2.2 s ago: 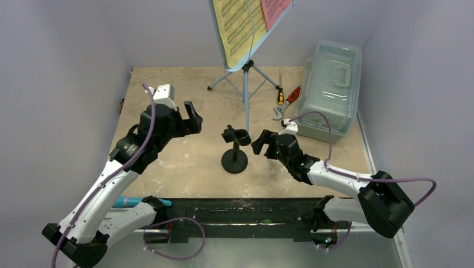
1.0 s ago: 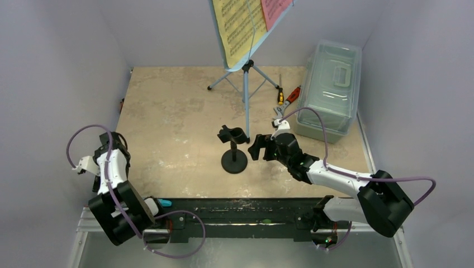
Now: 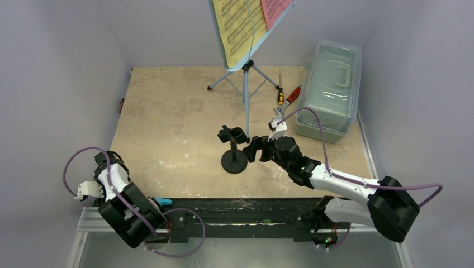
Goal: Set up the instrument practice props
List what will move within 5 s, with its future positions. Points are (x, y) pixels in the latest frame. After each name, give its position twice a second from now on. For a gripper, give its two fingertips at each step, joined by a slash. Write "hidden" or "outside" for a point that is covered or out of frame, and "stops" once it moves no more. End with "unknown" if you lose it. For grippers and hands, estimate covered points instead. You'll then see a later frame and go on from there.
blue toy microphone: (138, 202) (133, 185) (149, 159) (173, 135) (187, 123) (192, 125) (197, 129) (222, 122) (241, 114) (239, 110) (237, 109)
robot's left gripper: (122, 206)/(120, 199) (110, 195)/(109, 185) (136, 145)/(141, 136) (168, 116)/(176, 114) (185, 108)/(190, 112) (190, 109)/(194, 115) (194, 111)/(196, 117) (196, 108)/(202, 119) (231, 129)/(234, 142) (250, 147)/(252, 153) (246, 142)/(248, 147)
robot's right gripper: (244, 149)/(262, 144) (244, 150)/(262, 146) (248, 150)/(266, 146) (256, 141)/(276, 134) (215, 152)/(224, 132) (192, 141)/(200, 126) (190, 132)/(193, 126) (220, 123)/(222, 119) (234, 119)/(235, 115) (237, 124)/(238, 120) (242, 113)/(249, 103)

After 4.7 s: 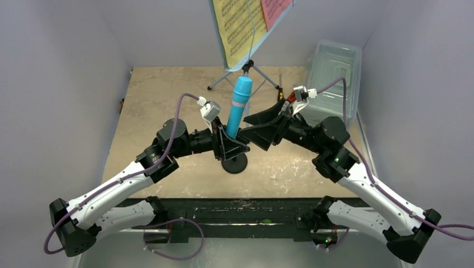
blue toy microphone: (238, 109) (238, 111) (243, 116) (263, 113) (249, 106) (249, 106) (251, 109) (246, 108) (243, 109) (238, 111) (231, 109)
robot's left gripper: (247, 143)/(250, 147) (247, 144)/(249, 149) (250, 146)/(252, 153) (219, 128)/(235, 146) (203, 126)/(222, 144) (203, 118)/(219, 138) (212, 127)/(224, 143) (214, 133)/(226, 151) (222, 128)/(232, 146) (225, 135)/(230, 149) (217, 135)/(229, 154)
robot's right gripper: (240, 129)/(244, 117) (236, 106)/(245, 98) (239, 99)/(243, 96) (258, 99)/(265, 90) (238, 91)/(247, 81) (240, 94)/(248, 83) (243, 97)/(250, 87) (234, 96)/(241, 86) (234, 96)/(241, 86) (228, 100)/(235, 89) (222, 101)/(228, 91)

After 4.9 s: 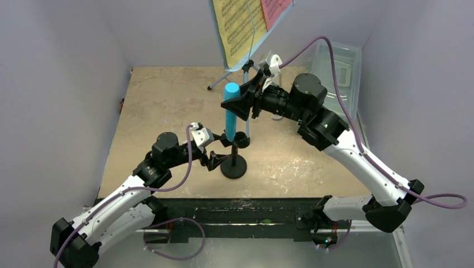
blue toy microphone: (232, 111) (229, 103) (230, 104) (232, 113) (230, 114) (230, 118) (237, 121) (234, 125) (234, 121) (234, 116) (240, 115)
robot's left gripper: (221, 138)/(230, 155) (215, 120)/(228, 141) (227, 123)/(230, 144) (205, 128)/(219, 147) (201, 120)/(218, 133) (196, 124)/(215, 129) (195, 120)/(214, 125) (206, 120)/(222, 128) (210, 118)/(224, 129) (223, 122)/(239, 134) (227, 125)/(246, 132)
robot's right gripper: (223, 101)/(229, 91) (218, 92)/(225, 82) (219, 93)/(226, 82) (222, 102)/(228, 92) (221, 98)/(228, 90) (220, 105)/(228, 98) (229, 109)/(236, 103) (226, 115)/(233, 108) (220, 123)/(234, 110) (228, 127)/(243, 113) (245, 131)/(262, 118)

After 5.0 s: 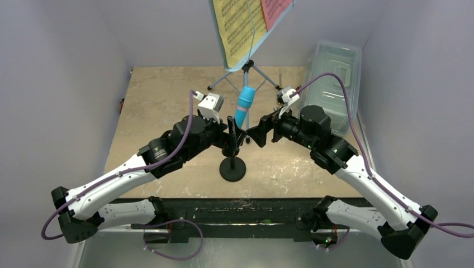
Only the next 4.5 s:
blue toy microphone: (241, 115) (240, 116) (243, 127) (246, 137) (246, 138) (239, 135) (237, 130) stops
robot's left gripper: (227, 125)/(245, 131) (233, 131)/(239, 136) (237, 139)/(239, 147) (237, 142)/(238, 150) (236, 142)/(237, 150) (228, 140)/(231, 148) (229, 135)/(232, 143) (219, 125)/(233, 147) (199, 115)/(218, 137) (159, 100)/(186, 110)
robot's right gripper: (246, 131)/(263, 118) (242, 159)/(247, 138) (241, 167)/(243, 141) (233, 160)/(235, 135) (230, 153)/(230, 145) (229, 149)/(229, 141) (228, 157)/(230, 133) (233, 149)/(240, 127) (251, 128)/(269, 116) (297, 108)/(323, 101)

